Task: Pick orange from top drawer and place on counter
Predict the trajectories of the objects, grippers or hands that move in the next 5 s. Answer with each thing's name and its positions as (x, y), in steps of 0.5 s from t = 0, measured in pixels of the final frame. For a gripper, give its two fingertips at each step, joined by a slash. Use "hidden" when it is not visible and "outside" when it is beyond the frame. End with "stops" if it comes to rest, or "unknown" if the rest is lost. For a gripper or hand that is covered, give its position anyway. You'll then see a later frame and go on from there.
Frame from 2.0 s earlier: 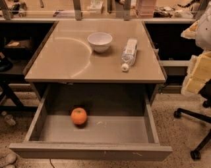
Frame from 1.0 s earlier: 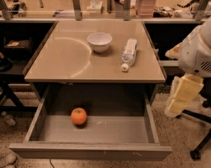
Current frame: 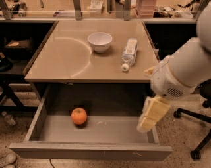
robot gripper: (144, 73)/(141, 130) (134, 75)/(127, 130) (128, 80)/(120, 132) (123, 86)/(111, 132) (119, 90)/(104, 132) (116, 91)/(101, 132) (107, 94)/(91, 135) (101, 95)/(85, 134) (101, 96)/(83, 135) (98, 97)/(81, 135) (96, 98)/(78, 134)

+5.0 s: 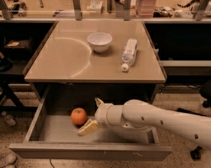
orange: (79, 116) (79, 116) (79, 116) (78, 116) (77, 117) (77, 116) (77, 112) (77, 104) (75, 92) (73, 77) (71, 69)
robot gripper: (96, 98)/(78, 134) (92, 101)/(76, 133) (88, 103)/(73, 132) (85, 105)/(71, 131) (81, 107)/(71, 128) (79, 107)/(71, 124) (80, 103)/(72, 120) (80, 95)/(71, 112) (78, 83)/(68, 101) (75, 69)/(66, 86) (74, 61)/(65, 77)

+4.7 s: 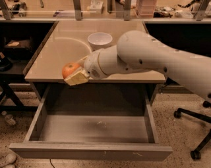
orange: (72, 72) (70, 68) (69, 63) (68, 60) (68, 60) (69, 60) (69, 59) stops
robot gripper: (75, 64)/(65, 81) (74, 60)/(65, 75) (73, 56)/(64, 70) (72, 53)/(64, 66) (72, 53)/(64, 66) (73, 53)/(64, 67) (77, 48)/(64, 69) (82, 43)/(64, 72) (83, 44)/(65, 73) (86, 27)/(67, 54) (88, 11)/(69, 36)

